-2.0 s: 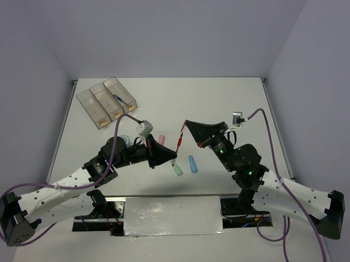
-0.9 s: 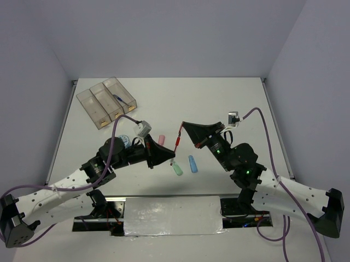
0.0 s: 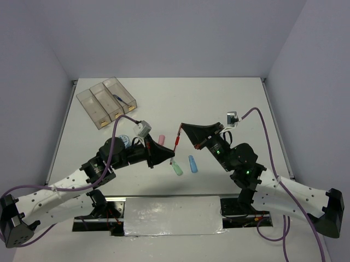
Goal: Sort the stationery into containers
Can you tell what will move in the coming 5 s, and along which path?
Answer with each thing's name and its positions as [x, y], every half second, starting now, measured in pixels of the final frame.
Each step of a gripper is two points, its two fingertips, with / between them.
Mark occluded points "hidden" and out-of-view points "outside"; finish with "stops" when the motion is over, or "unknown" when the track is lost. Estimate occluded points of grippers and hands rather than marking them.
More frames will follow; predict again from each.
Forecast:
red pen: [176, 146] [174, 147] [173, 148] [174, 147] [174, 144] [173, 138] [172, 137] [171, 139] stops
robot's left gripper: [174, 153]/[174, 153] [172, 153]/[172, 153] [171, 153]/[171, 153] [172, 152]/[172, 152] [171, 153]/[171, 153] [171, 142]/[171, 142] [170, 143]/[170, 143] [170, 146]/[170, 146] stops
robot's right gripper: [183, 124]/[183, 124] [181, 130]/[181, 130] [181, 132]/[181, 132] [180, 131]/[180, 131] [179, 133]/[179, 133] [177, 143]/[177, 142] [172, 138]/[182, 131] [164, 123]/[176, 117] [162, 128]/[171, 122] [166, 124]/[169, 122] [167, 124]/[169, 123]

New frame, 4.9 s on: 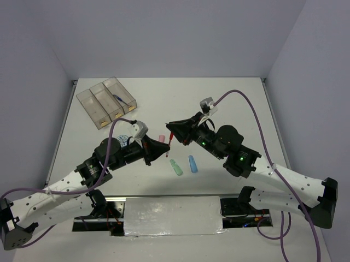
red pen: [171, 140] [170, 141] [168, 142] [167, 139] [166, 135] hidden hidden [119, 90] [122, 95] hidden [122, 94]
robot's left gripper: [169, 146]/[169, 146] [168, 147]/[168, 147] [167, 148]/[167, 148] [164, 146]/[165, 147] [165, 139]/[165, 139] [152, 118]/[152, 118] [116, 83]/[116, 82] [117, 90]/[117, 89] [114, 96]/[125, 84] [153, 118]/[171, 117] [151, 142]/[169, 144]
robot's right gripper: [167, 124]/[169, 122] [167, 126]/[169, 125] [166, 128]/[168, 127] [164, 128]/[166, 127] [160, 133]/[170, 127] [197, 106]/[210, 97] [194, 132]/[207, 124] [190, 132]/[203, 125] [188, 132]/[202, 125] [194, 135]/[207, 127] [201, 147]/[214, 138]

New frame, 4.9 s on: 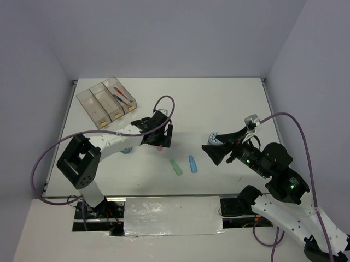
pink highlighter: [161, 143] [161, 143] [147, 125] [110, 97] [109, 105] [111, 110] stops
green highlighter: [176, 168] [176, 168] [176, 168] [176, 168] [176, 168] [176, 168] [176, 168] [175, 169] [165, 163] [123, 104] [109, 94]
robot's left gripper: [149, 141]/[167, 144] [160, 143]/[165, 143] [141, 115]/[146, 114] [104, 92]/[108, 90] [98, 102]/[112, 92] [114, 109]/[130, 99] [158, 162]/[177, 156] [166, 167]/[182, 162] [165, 163]/[170, 161] [117, 93]/[122, 90] [102, 91]/[107, 87]
robot's right gripper: [201, 144]/[215, 135] [199, 151]/[212, 142] [196, 152]/[208, 143] [191, 156]/[202, 146] [185, 156]/[196, 146] [191, 150]/[204, 141] [214, 138]/[233, 137] [218, 142]/[236, 141] [214, 144]/[232, 142] [202, 146]/[219, 141] [195, 147]/[211, 141]

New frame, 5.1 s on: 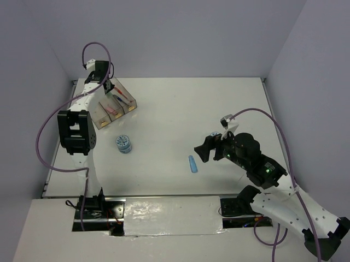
green highlighter: [107, 93] [107, 101] stops
blue highlighter: [193, 164] [193, 164] [193, 164] [193, 164] [193, 164] [189, 165] [166, 143] [128, 107] [109, 96] [113, 107] hidden
robot's left gripper: [102, 91]/[107, 88] [94, 101]/[107, 91] [113, 103]/[128, 93] [169, 143]/[188, 141] [180, 157]/[198, 155] [184, 164]/[191, 163] [168, 154]/[173, 153] [115, 94]/[120, 90] [105, 95]/[110, 91] [98, 106]/[110, 96] [112, 126]/[129, 117]
robot's right gripper: [194, 147]/[210, 141] [193, 147]/[209, 141] [204, 139]/[222, 135] [227, 135]/[247, 136] [228, 140]/[248, 139] [228, 141]/[248, 140] [226, 142]/[245, 140] [217, 145]/[236, 141] [214, 145]/[233, 140] [213, 144]/[231, 139] [211, 146]/[228, 140]

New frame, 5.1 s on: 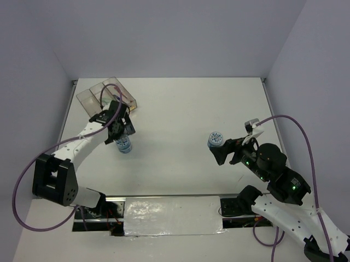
blue patterned round jar: [124, 144] [123, 143] [122, 142] [97, 102] [86, 96] [83, 95] [85, 98] stops
robot's left gripper: [113, 140]/[130, 133] [115, 148]/[133, 142] [115, 146]/[128, 141] [81, 102]/[93, 92] [80, 101]/[90, 92] [77, 99]/[86, 90] [78, 101]/[90, 90] [109, 89]/[124, 80] [201, 120]/[217, 127] [210, 131]/[225, 140] [209, 132]/[221, 140]
robot's right gripper: [209, 146]/[227, 140] [205, 148]/[221, 141] [205, 148]/[221, 142] [203, 148]/[219, 141] [199, 148]/[214, 140] [196, 148]/[211, 140] [195, 148]/[210, 140] [206, 138]/[224, 136] [252, 132]/[269, 141] [252, 136]/[271, 144] [247, 137]/[267, 143]

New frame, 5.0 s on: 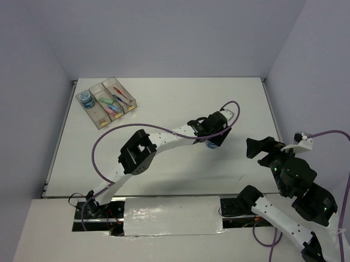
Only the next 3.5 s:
blue patterned round jar: [213, 140] [137, 96] [87, 100] [91, 103] [93, 107] [95, 110] stops
robot's left gripper: [209, 132]/[221, 140] [114, 87]/[127, 80] [83, 98]/[94, 89] [82, 104]/[93, 95] [82, 107]/[93, 99] [78, 102]/[92, 91] [65, 106]/[84, 93] [70, 143]/[91, 134]
robot's right gripper: [247, 137]/[267, 143] [239, 135]/[259, 139] [220, 136]/[240, 137] [219, 136]/[238, 136] [218, 137]/[237, 136] [217, 137]/[236, 136] [235, 125]/[257, 124] [242, 130]/[265, 128]

